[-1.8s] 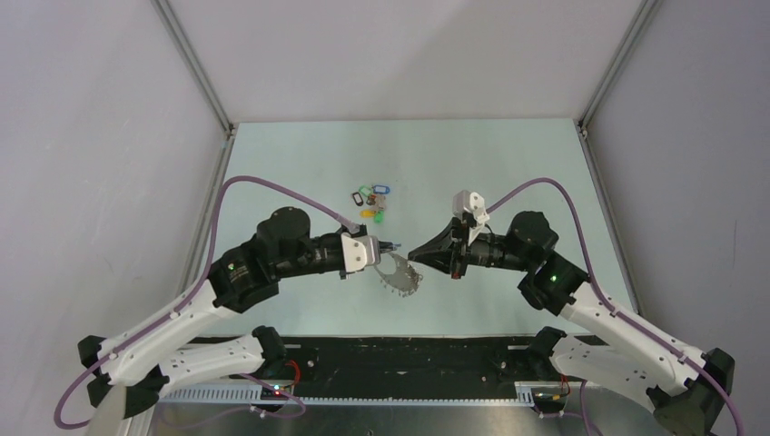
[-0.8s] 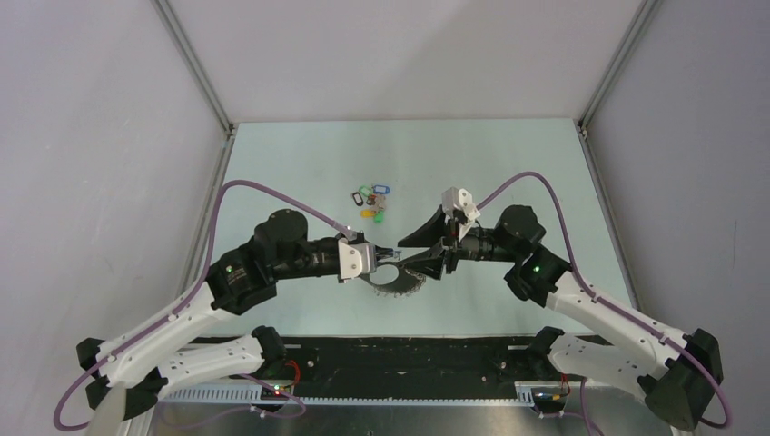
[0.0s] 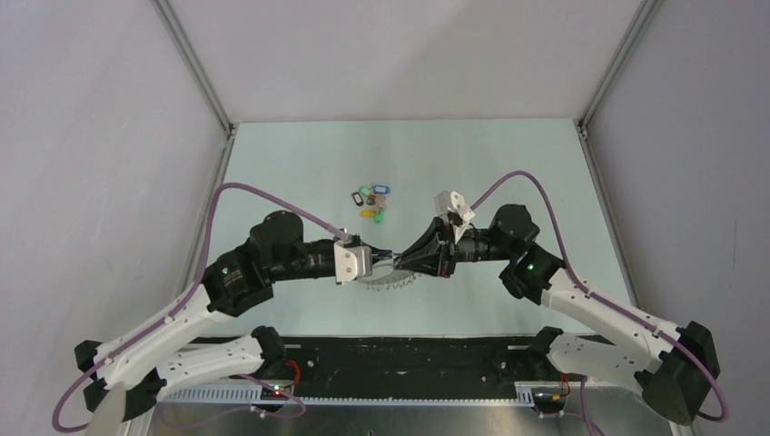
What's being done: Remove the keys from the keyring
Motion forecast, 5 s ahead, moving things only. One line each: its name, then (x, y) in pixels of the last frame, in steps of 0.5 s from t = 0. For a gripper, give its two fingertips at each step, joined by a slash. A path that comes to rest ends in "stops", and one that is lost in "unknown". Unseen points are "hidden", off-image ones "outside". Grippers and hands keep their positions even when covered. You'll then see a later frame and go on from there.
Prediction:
metal keyring plate with small rings: (389, 273) (392, 276) (392, 284) (386, 289) (392, 284) (392, 296) (401, 276) (400, 278) (399, 281) (397, 284) (396, 289)
robot's right gripper: (394, 264)/(393, 261) (400, 253)/(400, 253) (405, 249)/(405, 249) (404, 248)/(404, 248) (419, 244)/(421, 246) (423, 263)/(429, 249) (415, 278)/(417, 249) (401, 290)/(403, 262) (393, 280)/(395, 263) (395, 270)/(398, 261) (393, 265)/(397, 261)

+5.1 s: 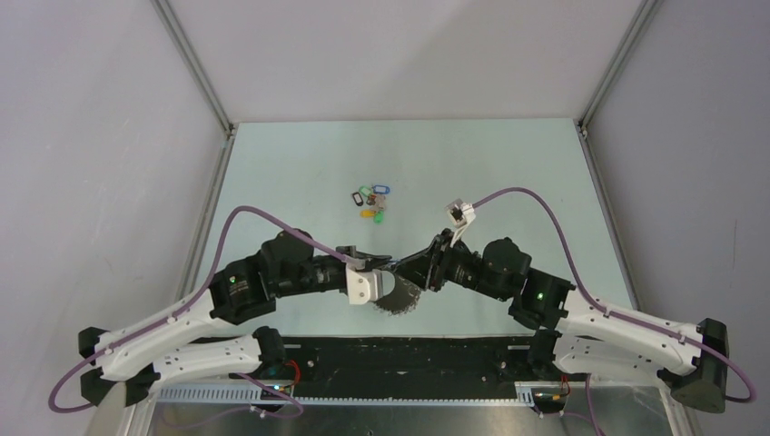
metal keyring plate with small rings: (396, 290) (409, 268) (405, 270) (400, 280) (404, 279) (407, 288) (403, 299) (402, 297) (398, 292) stops
robot's right gripper: (392, 265)/(396, 262) (413, 263)/(426, 247) (418, 267)/(429, 245) (408, 262)/(413, 245) (412, 259)/(416, 241) (405, 257)/(408, 241) (400, 270)/(401, 255) (402, 273)/(402, 261) (404, 278)/(404, 265) (398, 274)/(398, 261) (396, 275)/(396, 270)

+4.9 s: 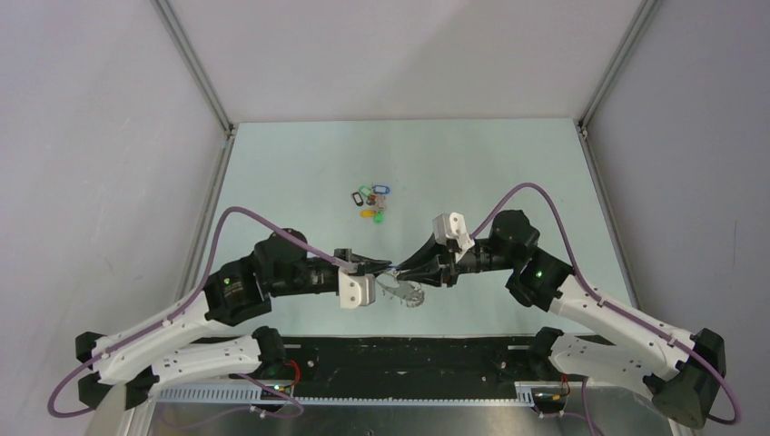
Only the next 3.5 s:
metal keyring plate with small rings: (401, 288) (398, 289) (408, 280) (436, 248) (475, 232) (511, 218) (522, 222) (522, 229)
key with blue tag: (389, 266) (386, 265) (390, 258) hidden hidden (357, 210) stops
robot's left gripper: (392, 266)/(392, 266) (389, 264)/(389, 264) (392, 258)/(392, 258) (405, 250)/(405, 250) (384, 218)/(384, 218) (365, 198)/(378, 199) (327, 178)/(360, 175) (256, 187)/(295, 179)
robot's right gripper: (396, 276)/(396, 269) (398, 273)/(398, 273) (413, 254)/(413, 254) (435, 230)/(435, 230) (499, 210)/(499, 210) (510, 185)/(514, 186) (549, 169)/(588, 182) (598, 202)/(640, 218)

